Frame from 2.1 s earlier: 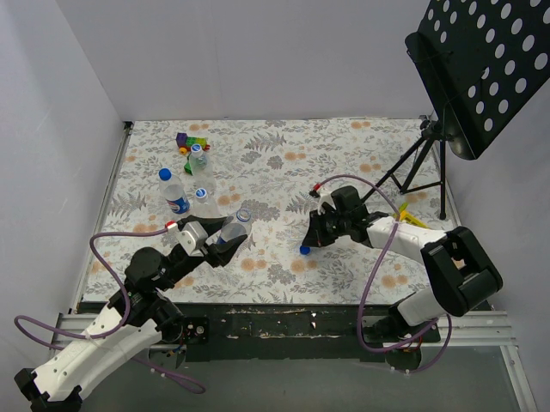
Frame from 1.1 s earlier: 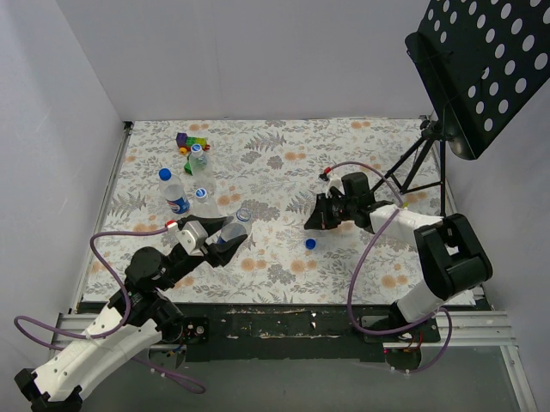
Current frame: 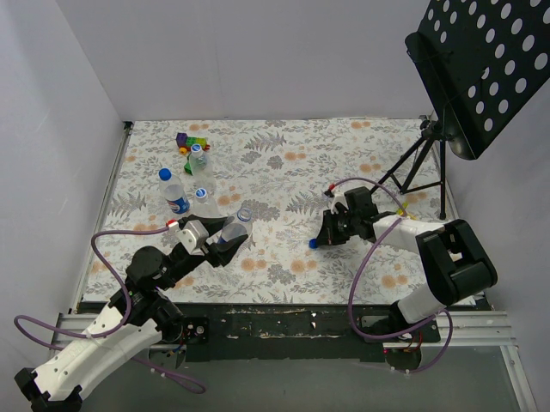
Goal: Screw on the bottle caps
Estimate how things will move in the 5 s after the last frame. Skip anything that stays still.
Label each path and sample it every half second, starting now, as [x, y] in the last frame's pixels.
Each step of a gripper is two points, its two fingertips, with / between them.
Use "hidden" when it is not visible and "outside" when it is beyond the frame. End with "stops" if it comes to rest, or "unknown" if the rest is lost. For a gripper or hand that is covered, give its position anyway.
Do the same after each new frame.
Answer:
blue bottle cap: [313, 244] [322, 246] [329, 248] [329, 247] [329, 247] hidden [322, 247] [325, 247] [329, 246] [322, 245] [314, 244]
robot's right gripper: [315, 242]/[315, 242] [323, 245]/[323, 245] [331, 246]/[331, 246] [333, 241]/[338, 240] [321, 240]/[336, 237] [322, 244]/[328, 243] [303, 240]/[306, 239] [321, 241]/[322, 241] [329, 247]/[329, 247] [322, 244]/[322, 244] [303, 240]/[303, 240]

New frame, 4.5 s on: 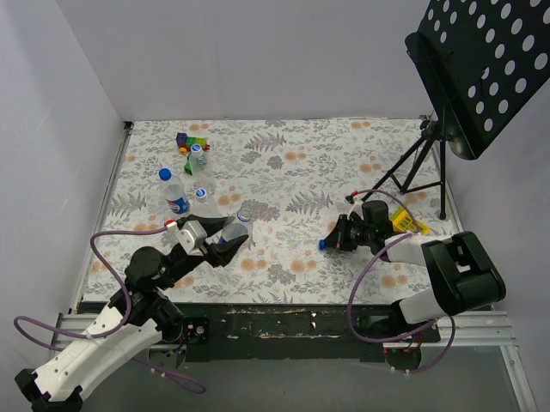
blue bottle cap: [322, 245] [314, 244] [308, 244] [311, 245] [312, 245] [309, 240] [300, 244] stops
robot's right gripper: [322, 244]/[322, 244] [303, 240]/[303, 240] [308, 242]/[308, 242] [311, 243]/[311, 243] [315, 242]/[315, 242] [316, 232]/[325, 230] [297, 242]/[309, 233] [301, 236]/[302, 235] [316, 241]/[316, 241] [307, 240]/[307, 240] [312, 242]/[312, 242]

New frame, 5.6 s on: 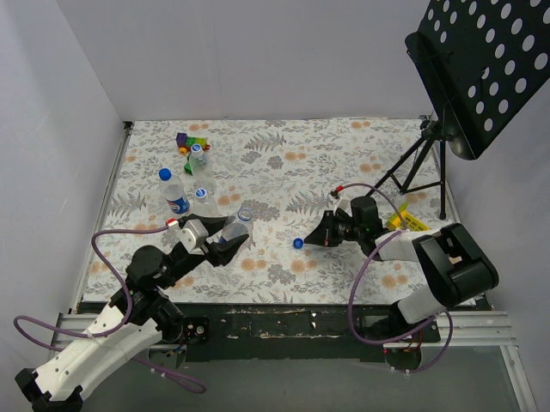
clear bottle with blue label: [233, 233] [233, 233] [236, 235] [240, 237] [241, 239] [242, 241] [272, 199] [294, 179] [300, 185] stops
robot's left gripper: [236, 218]/[248, 232] [236, 218]/[248, 232] [237, 218]/[248, 232] [243, 221]/[254, 236] [248, 225]/[258, 240] [249, 226]/[259, 242] [232, 209]/[256, 233] [224, 206]/[251, 224] stops
robot's right gripper: [305, 238]/[305, 238] [308, 243]/[308, 243] [309, 242]/[312, 242] [285, 212]/[295, 198] [258, 230]/[263, 211] [255, 222]/[256, 217] [273, 176]/[278, 170] [295, 163]/[301, 159] [296, 167]/[302, 163] [296, 170]/[303, 164] [296, 173]/[308, 164]

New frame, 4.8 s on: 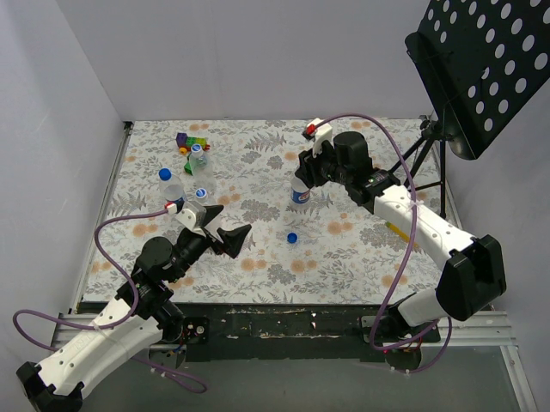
robot's left gripper: [223, 206]/[250, 224] [224, 206]/[251, 224] [225, 206]/[252, 225] [240, 204]/[265, 223] [277, 230]/[296, 240] [291, 241]/[299, 245] [292, 239]/[299, 243] [294, 235]/[301, 239] [296, 240]/[299, 242] [293, 242]/[295, 243] [299, 216]/[300, 217]
robot's right gripper: [296, 172]/[306, 165] [296, 173]/[311, 163] [298, 173]/[313, 163] [314, 171]/[332, 161] [349, 200]/[370, 195] [358, 212]/[380, 208] [359, 212]/[381, 209] [359, 212]/[381, 209] [359, 213]/[381, 209] [329, 228]/[351, 213] [311, 246]/[321, 219]

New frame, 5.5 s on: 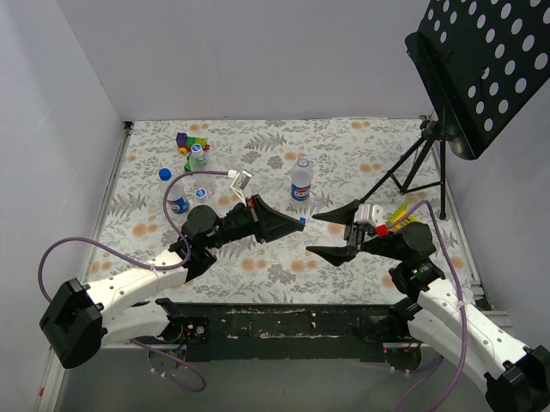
blue bottle cap: [302, 223] [307, 226] [311, 226] [315, 222] [320, 218] [338, 213] [344, 211] [347, 209] [346, 209] [347, 202] [341, 200]
clear bottle with blue label: [301, 183] [302, 181] [300, 181] [300, 182] [300, 182] [301, 181] [301, 182] [302, 182] [300, 180] [296, 182] [292, 196]
robot's left gripper: [302, 223]/[302, 223] [308, 226]/[308, 227] [311, 228]/[311, 228] [312, 228]/[312, 228] [298, 211]/[311, 219] [281, 198]/[307, 212] [283, 187]/[309, 199] [286, 180]/[313, 190] [286, 176]/[311, 185] [290, 184]/[304, 192] [290, 206]/[300, 220]
robot's right gripper: [307, 244]/[313, 215] [307, 242]/[311, 215] [307, 239]/[310, 218] [308, 234]/[310, 222] [315, 220]/[320, 211] [334, 214]/[341, 206] [339, 213]/[346, 204] [342, 210]/[349, 202] [340, 211]/[347, 203] [341, 207]/[349, 199] [338, 204]/[344, 196]

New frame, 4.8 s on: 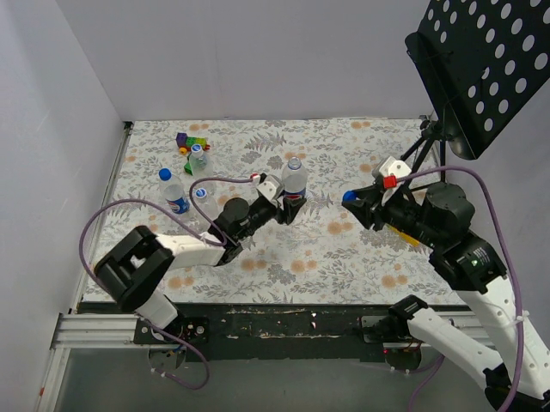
blue bottle cap: [349, 197] [330, 204] [313, 212] [302, 223] [301, 227] [301, 233] [300, 238] [300, 242] [300, 245] [296, 237] [291, 229]
clear bottle with blue label: [294, 184] [288, 213] [284, 234] [282, 239] [282, 243] [282, 248] [282, 254] [283, 257] [282, 259] [278, 252] [274, 245]
robot's left gripper: [293, 187]/[305, 199] [279, 223]/[287, 239] [274, 231]/[280, 249] [275, 236]/[280, 254] [275, 240]/[280, 257] [277, 249]/[281, 266] [278, 252]/[281, 268] [280, 257]/[282, 271] [275, 259]/[277, 271] [270, 257]/[273, 269] [269, 250]/[273, 261]
robot's right gripper: [343, 200]/[350, 192] [328, 204]/[333, 196] [309, 218]/[312, 210] [303, 225]/[305, 217] [303, 229]/[304, 221] [303, 237]/[304, 229] [301, 241]/[301, 233] [301, 247]/[301, 238] [301, 249]/[301, 240] [299, 246]/[299, 237] [290, 235]/[295, 229]

